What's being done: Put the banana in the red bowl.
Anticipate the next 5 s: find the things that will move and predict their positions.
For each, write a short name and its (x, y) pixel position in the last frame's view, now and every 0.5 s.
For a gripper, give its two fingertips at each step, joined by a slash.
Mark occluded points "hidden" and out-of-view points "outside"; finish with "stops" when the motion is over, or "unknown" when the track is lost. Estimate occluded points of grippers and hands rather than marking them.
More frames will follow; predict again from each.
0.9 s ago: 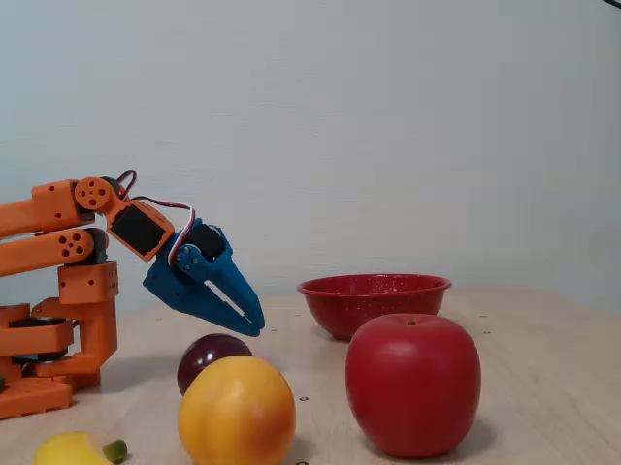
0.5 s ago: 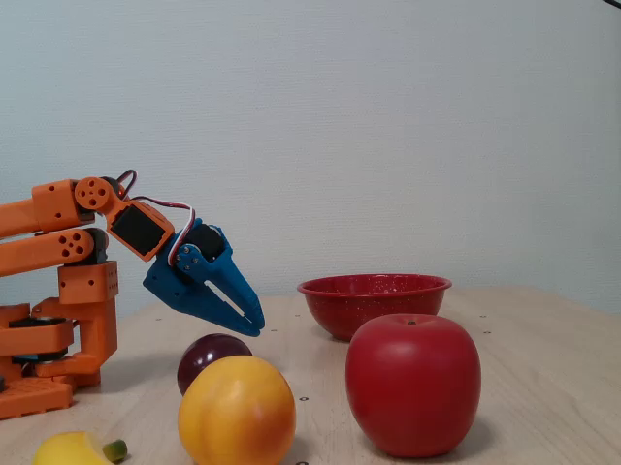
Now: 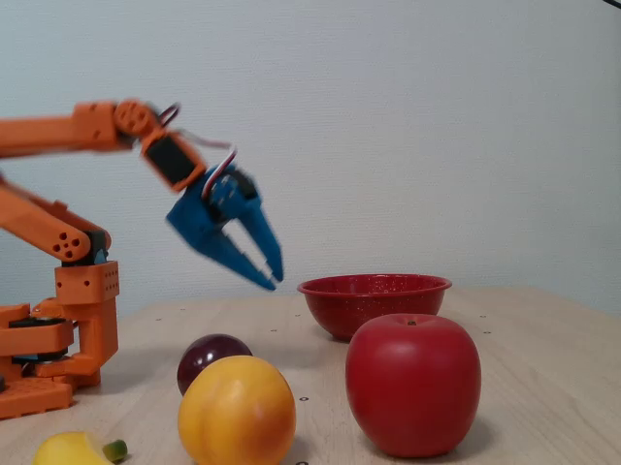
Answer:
yellow banana: (74, 456) (74, 456) (74, 456) (74, 456) (75, 454) (80, 450) (84, 445) (163, 367) (291, 240) (393, 152) (386, 218)
blue robot gripper: (274, 289)/(280, 281) (241, 284)/(254, 275) (141, 304)/(161, 296) (23, 372)/(94, 354) (25, 427)/(166, 398) (22, 443)/(156, 426) (19, 459)/(147, 454) (102, 394)/(208, 384) (242, 276)/(317, 249) (354, 192)/(403, 154) (353, 243)/(395, 219)

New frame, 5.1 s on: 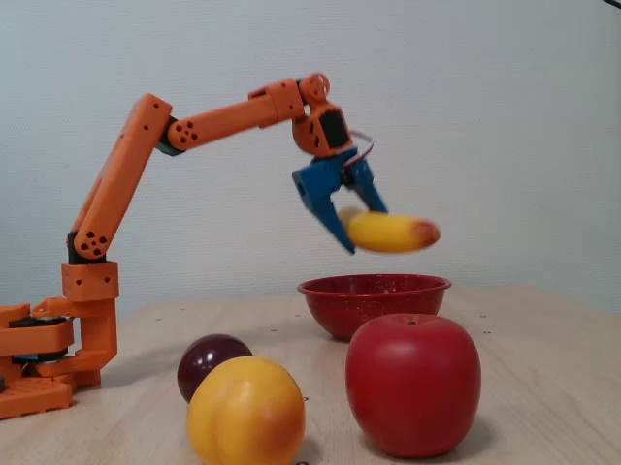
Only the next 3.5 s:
yellow banana: (385, 232) (384, 250) (383, 267) (382, 282) stops
blue robot gripper: (352, 253)/(394, 232) (351, 220)/(380, 204) (349, 187)/(366, 175) (343, 173)/(348, 165) (313, 234)/(318, 226) (284, 296)/(289, 287) (264, 335)/(268, 326) (257, 342)/(262, 334)

